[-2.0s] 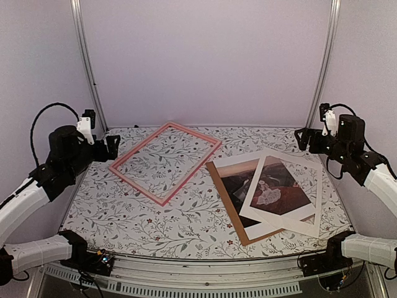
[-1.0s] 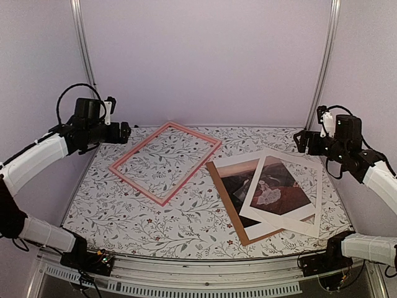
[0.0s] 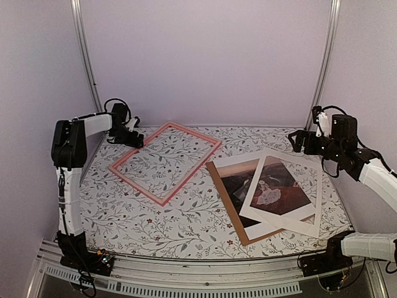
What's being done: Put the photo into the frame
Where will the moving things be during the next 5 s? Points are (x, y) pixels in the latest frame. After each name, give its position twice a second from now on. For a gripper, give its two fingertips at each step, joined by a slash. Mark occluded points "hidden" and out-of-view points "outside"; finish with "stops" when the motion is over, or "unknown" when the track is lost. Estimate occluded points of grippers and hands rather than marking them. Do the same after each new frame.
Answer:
pink wooden picture frame: (166, 156) (167, 158) (161, 163) (163, 174) (165, 181) (166, 185) stops
robot's left gripper: (128, 143)/(143, 146) (131, 151)/(138, 152) (121, 171)/(126, 171) (128, 193)/(133, 193) (119, 199)/(129, 199) (126, 163)/(145, 160) (156, 162)/(175, 163) (186, 169)/(204, 172) (224, 178)/(240, 184) (232, 185)/(247, 192) (229, 187)/(244, 195)
robot's right gripper: (289, 136)/(309, 138) (286, 139)/(305, 141) (285, 145)/(304, 147) (287, 150)/(306, 154) (306, 154)/(325, 162) (316, 175)/(333, 186) (316, 180)/(332, 192) (300, 172)/(315, 181) (313, 173)/(331, 184) (320, 187)/(335, 202) (316, 179)/(331, 193)

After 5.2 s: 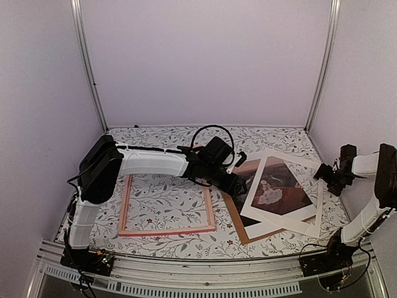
white mat border: (287, 188) (277, 190) (272, 191) stops
clear plastic sheet: (273, 186) (271, 186) (268, 187) (268, 187) (268, 187) (267, 187) (265, 187) (262, 186) (259, 186) (256, 186) (254, 178)
robot's left gripper: (231, 184)/(246, 192) (229, 186)/(245, 191) (224, 184)/(240, 188) (223, 187)/(239, 189) (224, 188)/(240, 189) (225, 189)/(241, 189) (226, 189)/(240, 187) (223, 189)/(237, 187) (221, 189)/(235, 186) (220, 189)/(234, 186) (215, 183)/(230, 181)
robot's right gripper: (314, 177)/(328, 189) (293, 171)/(309, 178) (288, 172)/(304, 178) (291, 175)/(307, 182) (290, 179)/(304, 185) (289, 178)/(302, 185) (290, 178)/(299, 185) (291, 172)/(296, 178) (290, 167)/(294, 172) (287, 172)/(290, 176) (290, 168)/(290, 168)

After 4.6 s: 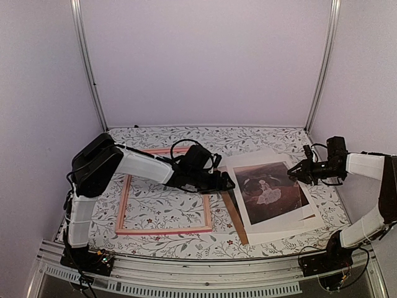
pink wooden picture frame: (165, 185) (165, 185) (165, 185) (165, 185) (170, 185) (181, 186) (185, 186) (186, 188) (189, 191) stops
white mat border: (270, 191) (270, 191) (270, 191) (270, 191) (271, 191) (275, 191) (279, 190) (279, 190) (283, 191) stops
clear plastic sheet: (256, 186) (253, 175) (248, 160) (237, 146) (229, 146) (228, 148) (228, 149) (230, 151) (230, 154) (225, 157) (205, 167)
photo of woman in white dress: (263, 187) (263, 187) (263, 187) (263, 187) (264, 187) (268, 186) (271, 186) (272, 186) (276, 186) stops
brown backing board: (259, 189) (259, 189) (259, 189) (259, 189) (260, 189) (263, 188) (267, 188) (269, 188) (272, 188) stops
robot's left gripper: (220, 189)/(234, 186) (211, 171)/(226, 169) (138, 160)/(156, 155) (115, 177)/(131, 170) (127, 177)/(140, 171) (142, 183)/(155, 179) (141, 180)/(152, 178) (144, 181)/(149, 181) (148, 180)/(152, 180) (147, 175)/(160, 176) (108, 152)/(127, 147)
robot's right gripper: (288, 172)/(290, 175) (291, 159)/(291, 159) (281, 128)/(281, 128) (254, 120)/(254, 120) (251, 122)/(251, 123) (251, 125)/(251, 125) (251, 127)/(251, 127) (252, 126)/(253, 126) (254, 128)/(254, 128) (250, 135)/(250, 136) (221, 140)/(221, 140)

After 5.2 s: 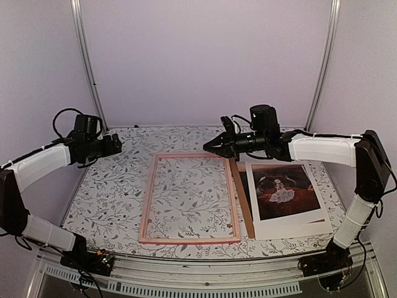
clear plastic sheet: (190, 175) (189, 185) (189, 189) stops
robot's left gripper: (101, 151)/(121, 145) (105, 158)/(125, 151) (107, 161)/(127, 154) (109, 161)/(129, 154) (111, 161)/(130, 154) (112, 161)/(131, 154) (112, 161)/(131, 154) (112, 161)/(132, 154) (115, 162)/(134, 156) (122, 166)/(142, 161) (124, 167)/(144, 162)
robot's right gripper: (205, 148)/(205, 148) (211, 179)/(211, 180) (215, 180)/(215, 180) (220, 183)/(220, 183) (220, 181)/(220, 182) (219, 180)/(219, 180) (219, 179)/(219, 179) (220, 178)/(220, 178) (219, 178)/(219, 178) (217, 178)/(220, 180) (215, 176)/(222, 180)

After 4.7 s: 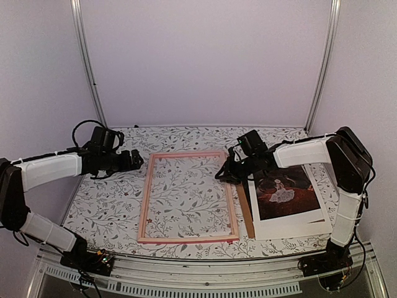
robot's left gripper: (123, 166)/(143, 162) (124, 167)/(145, 163) (125, 168)/(146, 164) (125, 168)/(146, 164) (126, 169)/(146, 165) (128, 174)/(149, 170) (136, 178)/(157, 177) (138, 172)/(159, 172) (141, 177)/(162, 177) (142, 178)/(163, 179) (144, 178)/(166, 179)
robot's right gripper: (216, 177)/(220, 180) (215, 177)/(223, 181) (216, 176)/(225, 181) (217, 177)/(227, 181) (219, 177)/(229, 181) (236, 172)/(249, 175) (292, 163)/(310, 172) (310, 174)/(323, 183) (309, 178)/(320, 185) (307, 177)/(315, 183) (305, 176)/(310, 180)

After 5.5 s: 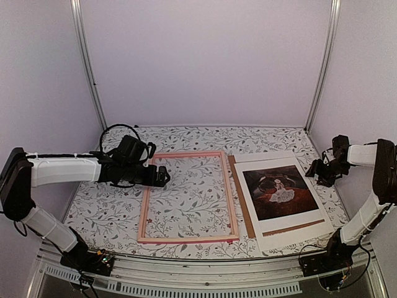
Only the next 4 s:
white mat border: (280, 196) (280, 196) (280, 196) (280, 195) (278, 191) (276, 188) (275, 187) (273, 178) (270, 162)
robot's left gripper: (149, 178)/(170, 179) (149, 179)/(171, 181) (150, 179)/(171, 181) (150, 179)/(171, 181) (150, 179)/(171, 181) (150, 179)/(171, 181) (150, 180)/(171, 182) (155, 177)/(176, 179) (166, 172)/(187, 174)
robot's right gripper: (306, 175)/(317, 182) (303, 181)/(316, 186) (303, 183)/(315, 186) (306, 183)/(313, 185) (306, 181)/(312, 183) (304, 180)/(309, 181) (305, 176)/(309, 177) (304, 160)/(308, 162) (300, 138)/(303, 139)

